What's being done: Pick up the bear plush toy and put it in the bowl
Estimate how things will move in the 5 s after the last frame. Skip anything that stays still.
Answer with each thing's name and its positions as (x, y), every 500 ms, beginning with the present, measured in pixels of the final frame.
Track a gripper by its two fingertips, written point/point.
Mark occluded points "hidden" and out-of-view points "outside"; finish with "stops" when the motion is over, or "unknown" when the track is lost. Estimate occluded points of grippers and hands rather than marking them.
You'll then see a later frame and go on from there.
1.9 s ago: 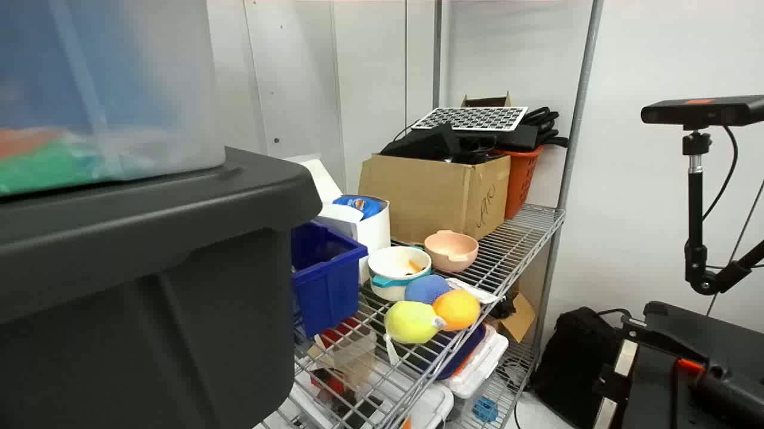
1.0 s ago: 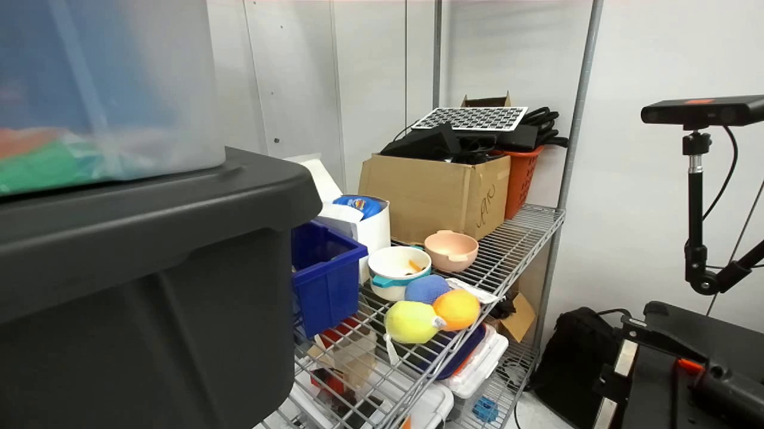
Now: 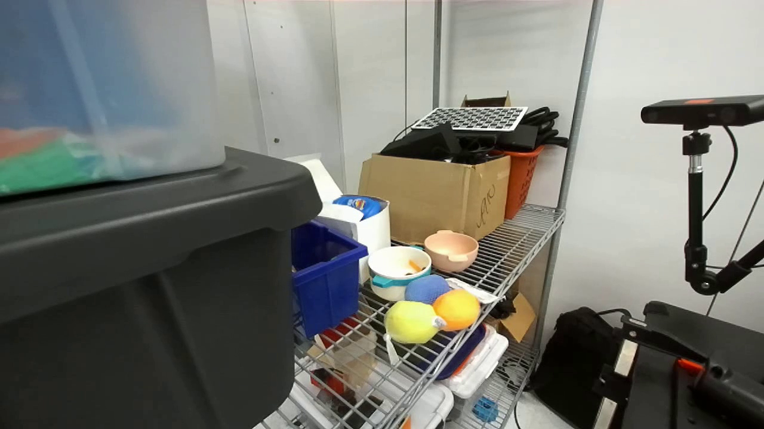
gripper: outside outside outside (690, 33)/(634, 40) (631, 132)/(577, 149) (582, 172)/(530, 191) (536, 193)/(486, 211) (518, 219)/(471, 236) (507, 230)/(461, 248) (531, 185)/(477, 207) (534, 187)/(480, 209)

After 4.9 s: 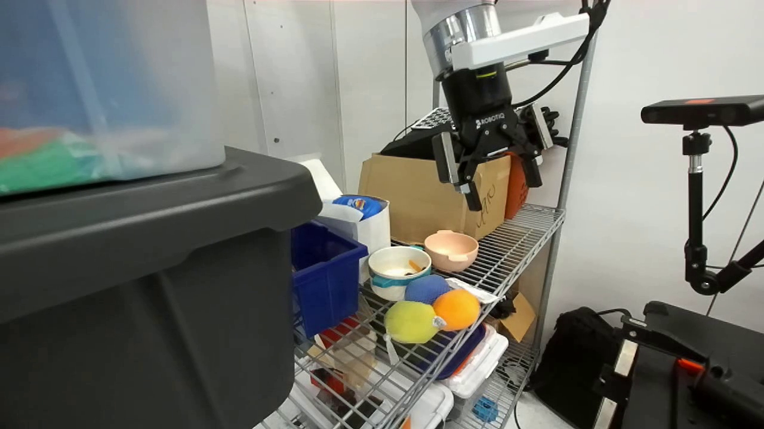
gripper: (534, 187)/(480, 209) (534, 186)/(480, 209) (534, 186)/(480, 209) (535, 189)/(481, 211) (528, 212)/(478, 231) (499, 213)/(453, 228) (476, 207)/(438, 219) (447, 210)/(409, 221) (438, 217)/(401, 228) (437, 209)/(402, 219) (433, 205)/(399, 215)

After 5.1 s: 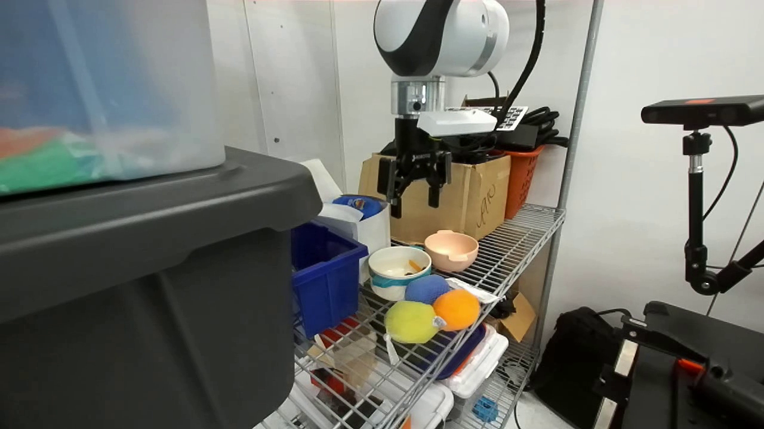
gripper: (433, 206)/(398, 217) (436, 209)/(402, 220) (437, 212)/(404, 222) (437, 212)/(404, 223) (439, 212)/(405, 222) (438, 209)/(404, 219) (434, 218)/(401, 229) (427, 238)/(392, 250) (425, 241)/(390, 254) (430, 244)/(396, 257) (427, 259)/(393, 273)

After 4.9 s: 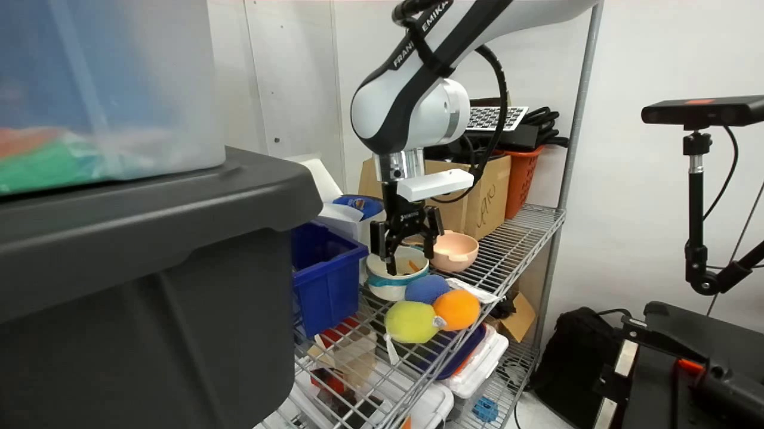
brown bear plush toy: (407, 275) (405, 275) (404, 275) (404, 275) (405, 274) (405, 274) (405, 273) (405, 275) (404, 270) (399, 262) (385, 236)
gripper: (429, 259)/(395, 273) (425, 257)/(391, 271) (420, 253)/(386, 267) (418, 257)/(384, 271) (414, 260)/(381, 274) (419, 265)/(385, 279) (419, 264)/(386, 279) (413, 273)/(396, 281) (403, 272)/(402, 273) (396, 255)/(395, 255) (385, 232)/(384, 233)

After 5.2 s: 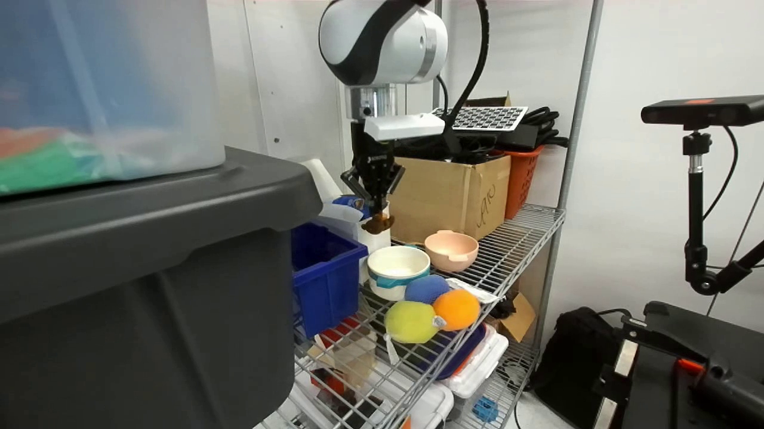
brown bear plush toy: (378, 223) (371, 203) (395, 189) (434, 176) (459, 177) (459, 191) (457, 192) (453, 215) (443, 248) stops
gripper: (378, 216)/(377, 216) (369, 191)/(367, 192) (378, 187)/(376, 187) (429, 172)/(428, 172) (458, 173)/(457, 174) (458, 189)/(456, 189) (454, 186)/(453, 186) (465, 184)/(458, 186) (474, 172)/(451, 179) (491, 141)/(460, 151) (521, 137)/(489, 148)

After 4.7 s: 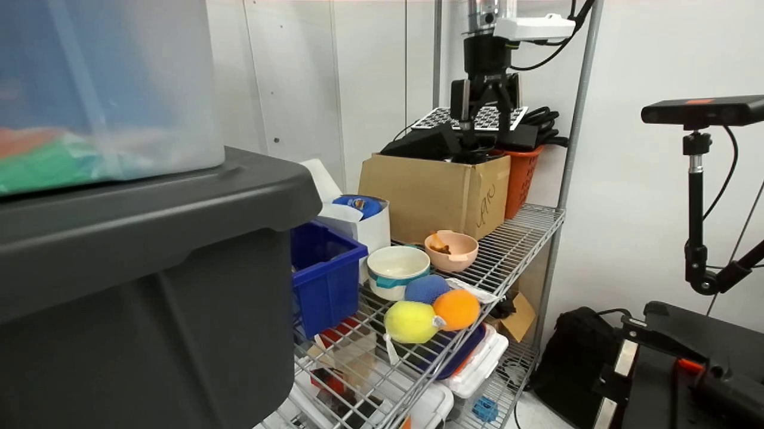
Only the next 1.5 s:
gripper: (504, 134)/(472, 144) (539, 143)/(511, 155) (624, 145)/(619, 163) (755, 145)/outside

